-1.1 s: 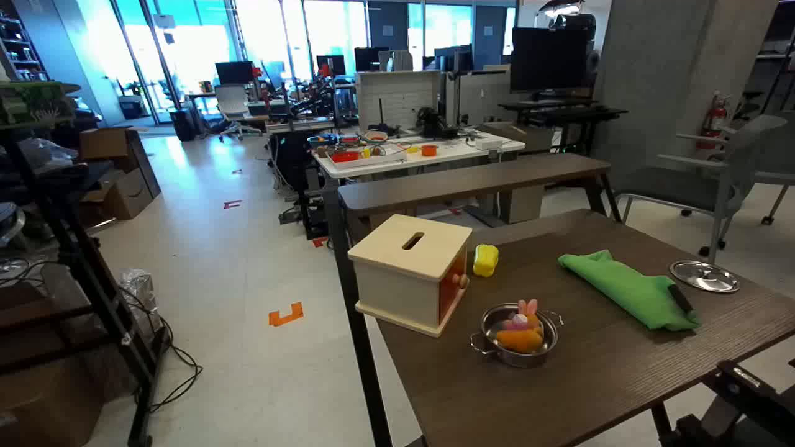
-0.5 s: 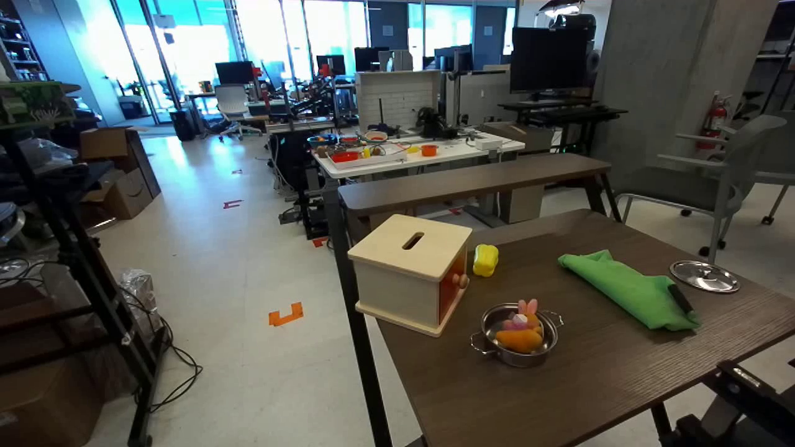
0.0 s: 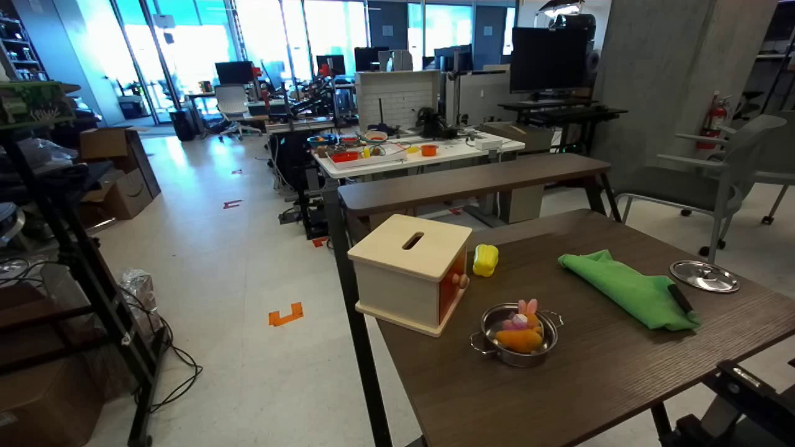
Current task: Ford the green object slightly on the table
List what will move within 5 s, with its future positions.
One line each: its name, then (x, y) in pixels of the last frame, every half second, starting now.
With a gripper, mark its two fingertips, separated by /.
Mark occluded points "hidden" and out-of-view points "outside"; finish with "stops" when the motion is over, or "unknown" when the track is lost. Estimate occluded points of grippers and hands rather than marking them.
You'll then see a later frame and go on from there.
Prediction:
gripper: outside (791, 161)/(727, 177) (729, 209)/(673, 220) (724, 247)/(671, 260) (719, 262)/(667, 277) (695, 277)/(665, 286) (677, 280)/(676, 280) (684, 276)/(671, 280) (704, 276)/(668, 290) (705, 280)/(668, 297) (694, 288)/(673, 298)

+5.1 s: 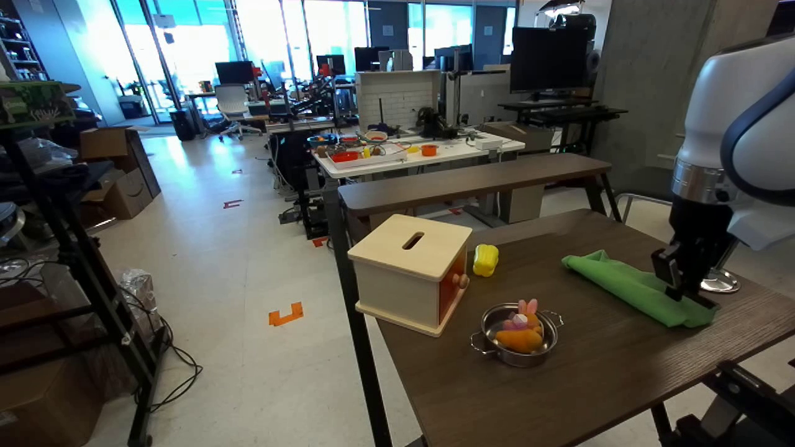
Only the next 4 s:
green cloth with black tag: (641, 291) (640, 290) (627, 279) (605, 269) (588, 271) (577, 275) (569, 276) (560, 276) (555, 277)
gripper: (692, 289)/(674, 298) (682, 294)/(681, 295) (668, 271)/(666, 271) (635, 247)/(634, 248) (608, 253)/(607, 253) (590, 256)/(589, 257) (565, 265)/(564, 266) (559, 271)/(556, 273) (572, 261)/(551, 274)

